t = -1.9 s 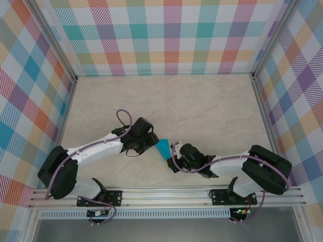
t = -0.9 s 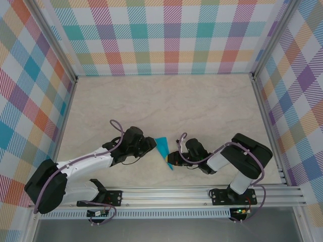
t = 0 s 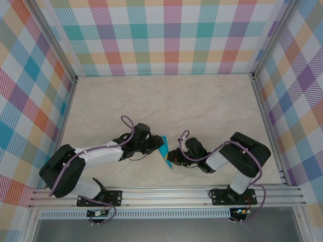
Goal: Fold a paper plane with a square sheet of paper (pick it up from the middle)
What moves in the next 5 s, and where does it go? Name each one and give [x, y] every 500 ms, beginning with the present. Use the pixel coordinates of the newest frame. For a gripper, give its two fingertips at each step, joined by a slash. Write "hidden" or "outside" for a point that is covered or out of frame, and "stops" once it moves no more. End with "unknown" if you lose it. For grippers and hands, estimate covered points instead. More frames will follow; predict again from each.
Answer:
blue folded paper plane: [163, 148] [163, 148] [163, 148] [164, 149] [166, 149] [167, 149] [168, 150] stops
robot's left gripper: [158, 146]/[163, 143] [161, 147]/[166, 144] [162, 149]/[167, 146] [162, 143]/[168, 139] [162, 147]/[169, 144] [167, 148]/[173, 145] [168, 148]/[173, 145] [169, 149]/[175, 146] stops
robot's right gripper: [166, 157]/[166, 158] [166, 157]/[166, 157] [166, 157]/[167, 158] [167, 158]/[167, 158] [169, 158]/[169, 158] [169, 158]/[169, 158] [172, 160]/[173, 160] [173, 163]/[174, 163] [173, 163]/[175, 164] [173, 167]/[173, 167] [173, 166]/[174, 166]

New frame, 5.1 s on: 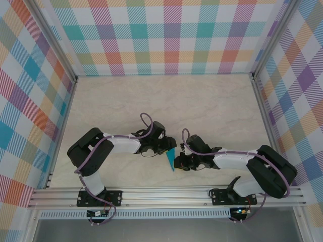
robot's right gripper: [173, 167]/[174, 167] [173, 170]/[173, 170] [175, 170]/[176, 170] [172, 163]/[172, 163] [171, 169]/[171, 169] [172, 172]/[172, 172] [174, 172]/[176, 173] [174, 160]/[176, 161] [175, 159]/[176, 160] [173, 162]/[174, 162] [171, 162]/[171, 162]

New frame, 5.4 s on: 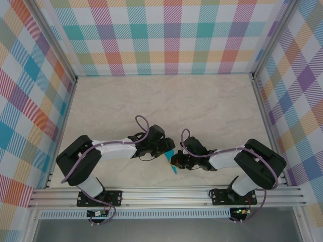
robot's left gripper: [165, 151]/[173, 147] [158, 146]/[164, 144] [166, 146]/[166, 146] [165, 148]/[165, 148] [162, 148]/[162, 148] [160, 146]/[160, 146] [154, 141]/[154, 141] [158, 136]/[158, 136] [169, 150]/[169, 150] stops

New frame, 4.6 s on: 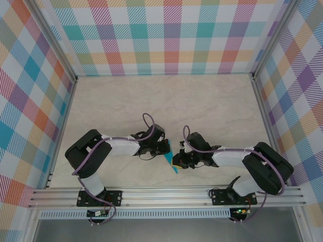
robot's left gripper: [168, 150]/[169, 150] [168, 150]/[168, 150] [169, 150]/[169, 150] [169, 150]/[169, 150] [168, 148]/[168, 148] [160, 139]/[160, 139] [162, 138]/[163, 138] [161, 145]/[161, 145] [158, 142]/[158, 142] [153, 136]/[154, 135] [149, 144]/[157, 141]
robot's right gripper: [171, 164]/[172, 165] [172, 170]/[172, 170] [177, 173]/[178, 173] [170, 162]/[171, 162] [172, 167]/[172, 167] [172, 167]/[172, 167] [172, 167]/[172, 167] [172, 167]/[172, 167] [173, 168]/[173, 168] [173, 167]/[173, 167] [178, 154]/[180, 155]

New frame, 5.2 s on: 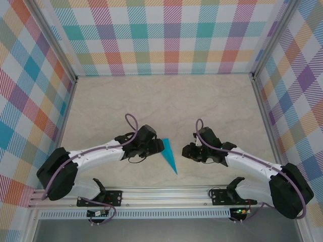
robot's left gripper: [151, 151]/[161, 147] [156, 150]/[165, 146] [158, 151]/[161, 150] [155, 153]/[156, 153] stops
robot's right gripper: [182, 154]/[185, 155] [181, 156]/[186, 157] [175, 158]/[181, 160] [169, 157]/[176, 158] [165, 158]/[172, 159] [165, 160]/[172, 161] [164, 160]/[171, 160] [164, 161]/[170, 160] [165, 162]/[171, 161] stops

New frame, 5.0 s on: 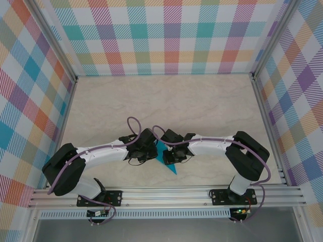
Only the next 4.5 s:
blue folded paper plane: [164, 155] [165, 155] [177, 141] [176, 128] [174, 126] stops
robot's left gripper: [154, 155]/[155, 155] [154, 153]/[156, 153] [147, 150]/[151, 149] [142, 151]/[146, 150] [140, 150]/[145, 149] [134, 150]/[143, 147] [104, 139]/[123, 133] [84, 133]/[102, 125] [95, 125]/[113, 121] [98, 122]/[115, 119]
robot's right gripper: [166, 162]/[170, 161] [169, 161]/[170, 161] [180, 143]/[181, 143] [177, 129]/[178, 129] [175, 131]/[177, 131] [178, 118]/[189, 118] [221, 123]/[241, 127] [223, 125]/[241, 129] [215, 118]/[233, 119] [213, 118]/[230, 118]

